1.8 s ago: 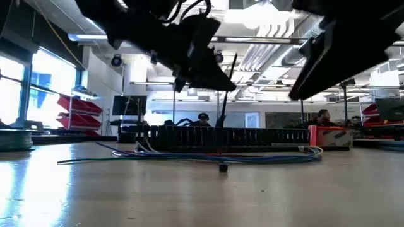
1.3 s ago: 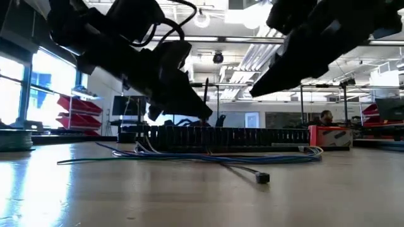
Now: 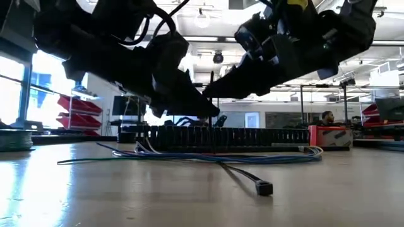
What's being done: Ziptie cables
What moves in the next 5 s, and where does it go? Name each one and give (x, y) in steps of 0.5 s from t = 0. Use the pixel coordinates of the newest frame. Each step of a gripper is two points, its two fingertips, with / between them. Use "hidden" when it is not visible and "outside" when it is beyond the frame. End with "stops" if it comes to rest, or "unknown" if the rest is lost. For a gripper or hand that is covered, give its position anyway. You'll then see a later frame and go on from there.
black zip tie: (217, 149) (217, 148) (217, 147) (217, 146) (218, 145) (222, 148) (231, 152) (235, 154) (226, 139) (210, 116) (199, 116)
left gripper: (216, 115)/(220, 112) (216, 116)/(220, 112) (215, 118)/(219, 114) (208, 102)/(213, 97) (197, 103)/(214, 93) (223, 162)/(253, 139) (262, 179)/(283, 160) (279, 182)/(293, 172) (266, 140)/(273, 133) (228, 82)/(231, 77) (197, 88)/(200, 84)
right gripper: (203, 93)/(206, 97) (203, 96)/(206, 100) (203, 100)/(207, 104) (205, 101)/(208, 105) (206, 101)/(208, 106) (205, 102)/(208, 107) (206, 102)/(209, 107) (207, 103)/(210, 107) (207, 93)/(210, 99) (207, 81)/(210, 87) (206, 84)/(209, 90)

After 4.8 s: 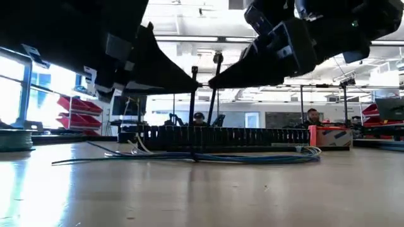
black zip tie: (201, 116) (197, 117) (194, 118) (191, 117) (189, 113) (183, 120) (181, 122) (179, 120) (180, 118) (181, 116) (182, 115)
left gripper: (196, 89)/(199, 84) (198, 87)/(201, 82) (200, 85)/(202, 80) (199, 83)/(202, 77) (190, 80)/(193, 74) (186, 89)/(188, 84) (184, 92)/(187, 87) (182, 89)/(185, 83) (180, 88)/(183, 82) stops
right gripper: (208, 83)/(211, 88) (203, 86)/(206, 92) (197, 90)/(200, 95) (192, 93)/(195, 98) (190, 97)/(194, 101) (183, 104)/(186, 109) (180, 107)/(183, 112) (180, 108)/(182, 112) (179, 107)/(181, 112) (178, 104)/(181, 110) (177, 102)/(180, 108)

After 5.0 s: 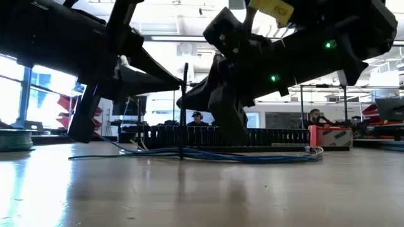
black zip tie: (182, 115) (182, 140) (182, 145) (187, 147) (194, 148) (195, 147) (182, 107) (179, 114) stops
left gripper: (179, 88)/(183, 83) (192, 110)/(198, 101) (165, 148)/(185, 132) (184, 172)/(210, 150) (193, 177)/(211, 168) (208, 174)/(216, 164) (181, 90)/(186, 83) (187, 103)/(191, 97) (189, 99)/(193, 91) (192, 86)/(196, 78) (188, 86)/(192, 78)
right gripper: (177, 102)/(180, 108) (176, 105)/(179, 110) (174, 105)/(177, 110) (178, 110)/(181, 115) (189, 118)/(192, 123) (189, 118)/(192, 123) (186, 108)/(189, 113) (176, 105)/(179, 110) (172, 103)/(175, 108) stops

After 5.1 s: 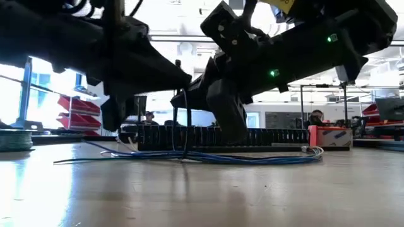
black zip tie: (181, 113) (180, 106) (181, 105) (180, 99) (183, 90) (182, 87) (181, 83) (177, 82) (175, 93) (188, 127) (183, 129)
bundle of colored wires: (206, 156) (205, 152) (205, 151) (203, 149) (203, 142) (203, 139) (202, 138) (200, 137) (196, 145) (193, 158) (193, 158)
left gripper: (187, 86)/(191, 78) (186, 77)/(190, 69) (187, 76)/(191, 69) (184, 73)/(188, 65) (185, 55)/(187, 47) (185, 55)/(188, 46) (185, 55)/(188, 46) (180, 60)/(183, 53) (173, 67)/(175, 60) (171, 66)/(174, 59) (168, 68)/(170, 60)
right gripper: (170, 101)/(174, 107) (167, 90)/(170, 96) (169, 86)/(172, 91) (167, 76)/(170, 82) (171, 71)/(174, 78) (168, 65)/(171, 71) (166, 57)/(169, 63) (163, 49)/(166, 56) (160, 43)/(162, 51) (160, 58)/(162, 69) (174, 80)/(171, 94)

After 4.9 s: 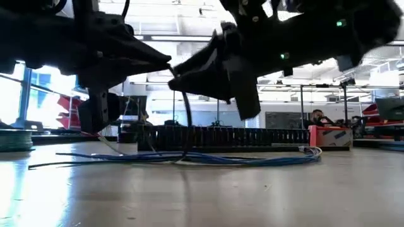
black zip tie: (184, 129) (180, 128) (181, 127) (190, 123) (223, 101) (250, 103) (253, 116) (250, 120) (252, 123) (272, 125) (272, 128)
bundle of colored wires: (193, 158) (193, 158) (193, 158) (193, 158) (222, 145) (245, 147) (247, 155) (246, 157) (239, 152) (214, 132) (219, 152)
left gripper: (169, 66)/(171, 58) (163, 75)/(165, 67) (162, 78)/(164, 69) (172, 66)/(174, 57) (208, 36)/(210, 26) (235, 39)/(238, 30) (234, 56)/(237, 47) (224, 63)/(228, 54) (220, 66)/(224, 57) (228, 64)/(233, 54) (223, 72)/(228, 62)
right gripper: (173, 69)/(169, 84) (176, 124)/(179, 131) (174, 146)/(180, 150) (172, 140)/(178, 144) (204, 123)/(208, 128) (226, 116)/(230, 122) (247, 126)/(263, 134) (281, 142)/(318, 153) (291, 148)/(326, 158) (244, 107)/(253, 112) (256, 98)/(264, 103)

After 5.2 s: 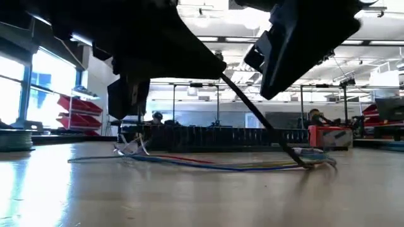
black zip tie: (273, 129) (271, 131) (271, 132) (277, 124) (283, 115) (284, 113) (283, 114) (272, 122) (256, 134) (278, 124) (235, 125)
bundle of colored wires: (221, 161) (220, 162) (220, 162) (211, 163) (203, 164) (199, 165) (199, 165) (205, 157) (215, 145) (230, 150) (199, 141)
left gripper: (220, 76)/(226, 65) (215, 78)/(221, 68) (215, 81)/(221, 71) (221, 66)/(227, 56) (226, 52)/(233, 41) (228, 47)/(234, 36) (226, 50)/(233, 38) (216, 63)/(223, 53) (201, 85)/(208, 76) (222, 62)/(228, 54) (225, 83)/(232, 76)
right gripper: (261, 94)/(268, 99) (318, 114)/(357, 115) (310, 149)/(336, 154) (319, 138)/(341, 142) (328, 127)/(345, 130) (324, 132)/(340, 135) (311, 148)/(328, 153) (311, 131)/(324, 136) (320, 94)/(326, 95) (354, 117)/(362, 118) (286, 100)/(292, 102)

